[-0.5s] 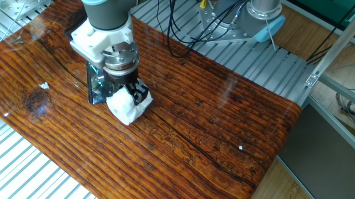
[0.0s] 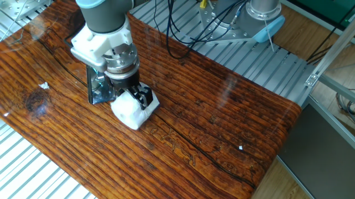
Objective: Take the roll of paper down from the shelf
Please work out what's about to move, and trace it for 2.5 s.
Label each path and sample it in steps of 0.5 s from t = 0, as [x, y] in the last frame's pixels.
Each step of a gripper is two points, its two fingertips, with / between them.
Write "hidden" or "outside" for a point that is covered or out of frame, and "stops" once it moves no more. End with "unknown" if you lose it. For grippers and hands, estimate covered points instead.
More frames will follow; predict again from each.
white paper roll: [135, 107] [135, 108] [133, 106] [132, 106] [119, 99] [120, 99]
gripper: [143, 106]/[124, 95] [145, 110]/[124, 100] [139, 106]/[119, 96] [126, 98]/[113, 90] [107, 85]/[96, 78] [83, 76]/[81, 74]

